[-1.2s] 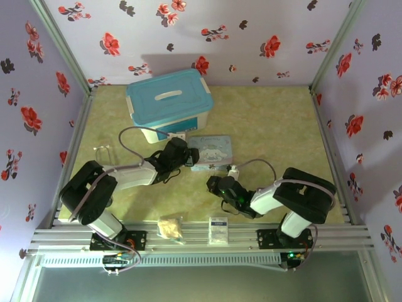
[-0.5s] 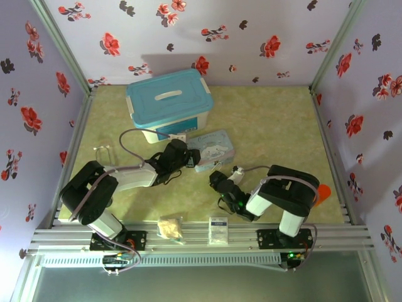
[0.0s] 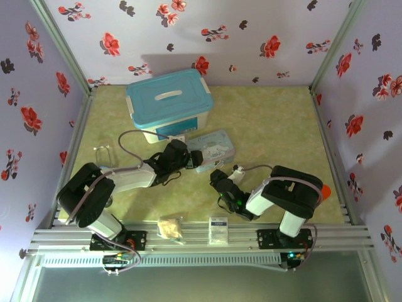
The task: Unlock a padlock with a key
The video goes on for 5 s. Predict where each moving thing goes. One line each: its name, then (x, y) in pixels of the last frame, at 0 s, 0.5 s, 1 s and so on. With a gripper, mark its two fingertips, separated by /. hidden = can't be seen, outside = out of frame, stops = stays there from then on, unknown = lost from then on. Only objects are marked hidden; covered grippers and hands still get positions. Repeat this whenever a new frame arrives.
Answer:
small brass padlock with key: (217, 168) (219, 166) (223, 164) (227, 163) (229, 167) (232, 170) (236, 176) (243, 178) (247, 180) stops
robot's left gripper: (186, 154)/(199, 152) (192, 153)/(201, 152) (192, 153)/(200, 152) (192, 152)/(199, 151) (192, 150)/(199, 149) (188, 147)/(197, 146) (184, 142)/(197, 140) (175, 139)/(189, 136) (146, 139)/(167, 136) (106, 152)/(130, 148) (101, 150)/(122, 144)
robot's right gripper: (215, 171)/(216, 172) (215, 169)/(217, 170) (221, 164)/(223, 165) (227, 162)/(228, 164) (228, 162)/(229, 163) (231, 166)/(232, 167) (234, 173)/(237, 175) (241, 177)/(247, 179) (248, 173)/(262, 175) (267, 145)/(288, 148) (274, 145)/(293, 149)

